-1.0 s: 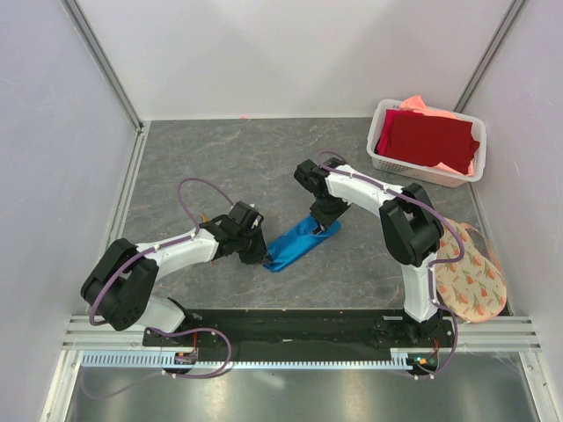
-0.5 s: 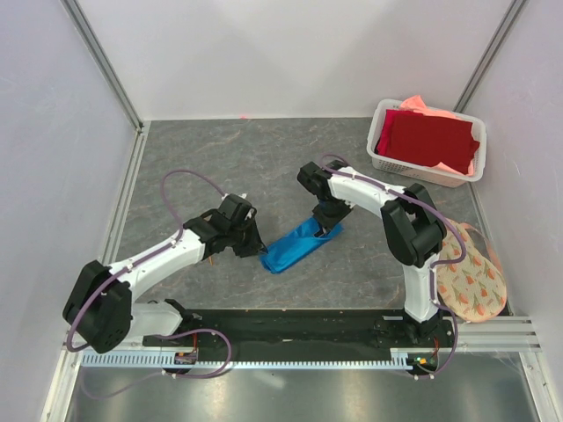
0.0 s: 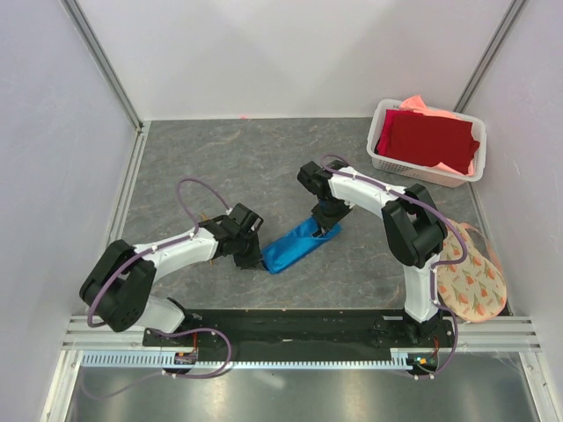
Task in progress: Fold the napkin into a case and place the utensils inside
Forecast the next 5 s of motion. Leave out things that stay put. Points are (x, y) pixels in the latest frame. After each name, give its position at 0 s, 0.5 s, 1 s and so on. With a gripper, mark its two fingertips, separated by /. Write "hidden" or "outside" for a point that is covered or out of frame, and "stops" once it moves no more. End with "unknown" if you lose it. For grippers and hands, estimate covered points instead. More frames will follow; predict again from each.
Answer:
orange plastic fork: (208, 239) (208, 239) (208, 239) (214, 236) (221, 233) (259, 238) (276, 249) (278, 246) (281, 236) (288, 227) (294, 219)
robot's left gripper: (264, 267)/(264, 267) (272, 269)/(272, 269) (258, 259)/(270, 255) (204, 239)/(222, 228) (204, 221)/(206, 220) (270, 210)/(270, 210) (283, 223)/(283, 223) (284, 222)/(285, 222) (275, 236)/(287, 233) (293, 236)/(293, 236) (301, 227)/(301, 227)
robot's right gripper: (323, 230)/(326, 233) (322, 234)/(325, 237) (316, 218)/(337, 233) (310, 202)/(339, 205) (305, 217)/(332, 215) (273, 202)/(294, 206) (277, 210)/(286, 218) (281, 213)/(281, 213) (287, 199)/(287, 199) (308, 183)/(319, 191) (302, 204)/(306, 207)

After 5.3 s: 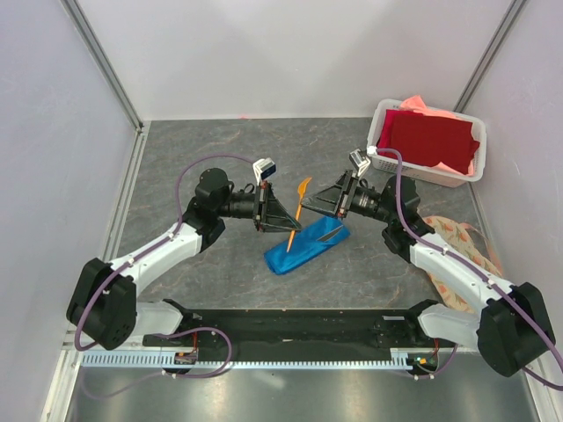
orange plastic fork: (297, 215) (295, 208) (299, 188) (334, 219) (335, 219) (335, 218) (333, 218) (327, 222) (323, 231) (320, 240) (321, 242)
dark knife: (319, 240) (319, 240) (319, 240) (319, 240) (319, 240) (319, 240) (319, 240) (320, 240) (321, 241) (326, 245) (328, 248)
robot's left gripper: (301, 227)/(301, 227) (299, 228)/(299, 228) (277, 210)/(283, 205) (272, 248)/(272, 248) (268, 262)/(268, 262) (269, 266)/(269, 266) (271, 270)/(271, 270) (272, 270)/(272, 270) (274, 270)/(274, 270) (275, 271)/(275, 271) (269, 267)/(272, 267)
robot's right gripper: (302, 202)/(303, 204) (294, 205)/(294, 205) (306, 179)/(306, 179) (342, 215)/(342, 215) (346, 215)/(346, 215) (345, 211)/(345, 211) (340, 214)/(340, 214) (331, 221)/(331, 221) (327, 230)/(327, 230) (321, 235)/(326, 240) (318, 219)/(335, 234)

